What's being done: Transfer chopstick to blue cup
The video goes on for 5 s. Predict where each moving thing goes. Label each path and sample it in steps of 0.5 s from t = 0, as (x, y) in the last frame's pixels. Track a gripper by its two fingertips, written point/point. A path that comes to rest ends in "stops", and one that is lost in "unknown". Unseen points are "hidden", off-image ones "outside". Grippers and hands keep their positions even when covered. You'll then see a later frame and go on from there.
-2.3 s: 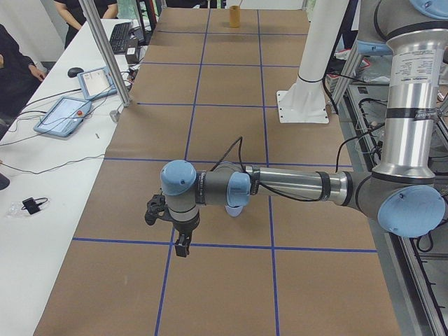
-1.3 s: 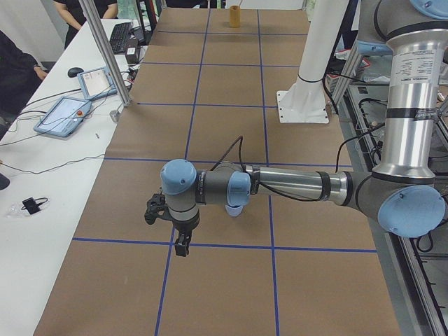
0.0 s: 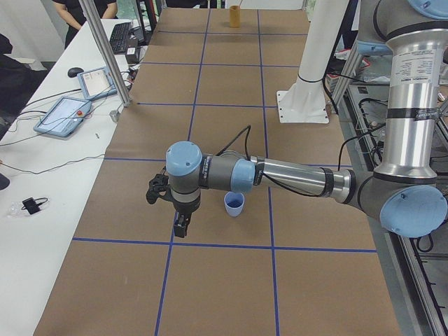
blue cup: (234, 204) (234, 204) (234, 204) (234, 204) (234, 204) (234, 201) (233, 195) (232, 189) (221, 147) (210, 105) (202, 89)
robot's left gripper: (184, 234)/(193, 210) (204, 224)/(207, 201) (226, 221)/(226, 198) (232, 219)/(233, 197) (232, 220)/(234, 199) (235, 221)/(236, 201) (234, 215)/(235, 207) (231, 197)/(231, 196) (207, 149)/(207, 148) (207, 102)/(207, 101) (204, 91)/(204, 90)

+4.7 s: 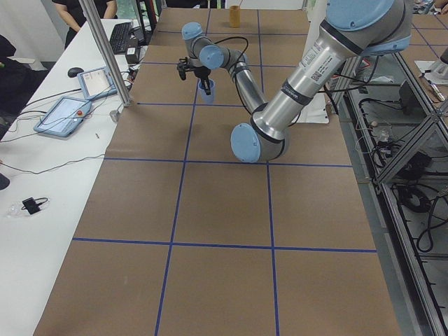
robot's left gripper: (208, 94)/(208, 94) (203, 93)/(203, 92) (207, 97)/(207, 96) (210, 98)/(210, 97) (210, 99)/(209, 96) (205, 96)/(203, 88) (202, 93)/(200, 80) stops
robot's right gripper: outside outside outside outside outside outside outside outside outside (241, 2)/outside (243, 1)/(244, 0)

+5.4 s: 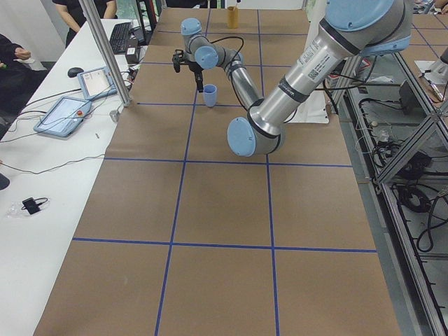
pink chopstick: (233, 8) hidden hidden hidden hidden hidden hidden (205, 56) (213, 70) (215, 79) (216, 85)
robot's left gripper: (201, 93)/(199, 79) (201, 92)/(200, 79) (201, 95)/(199, 81) (199, 97)/(197, 83) (180, 112)/(183, 97) (165, 142)/(171, 126) (161, 168)/(167, 150) (162, 179)/(171, 161) (163, 183)/(170, 165) stops
robot's right gripper: outside outside outside outside outside outside (209, 25)/(209, 25) (218, 42)/(219, 41) (224, 56)/(224, 56) (227, 64)/(227, 63) (226, 70)/(227, 69)

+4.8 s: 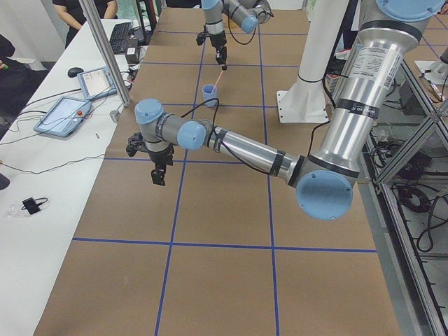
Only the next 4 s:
robot's left gripper: (163, 184)/(170, 166) (163, 185)/(170, 166) (161, 183)/(169, 164) (161, 185)/(169, 166) (170, 200)/(177, 180) (176, 214)/(182, 193) (171, 234)/(179, 210) (178, 251)/(185, 226) (179, 254)/(186, 229)
robot's right gripper: (227, 68)/(227, 67) (224, 73)/(224, 72) (216, 71)/(217, 65) (206, 49)/(206, 42) (207, 20)/(204, 12) (215, 5)/outside (219, 6)/outside (220, 3)/outside (221, 0)/outside

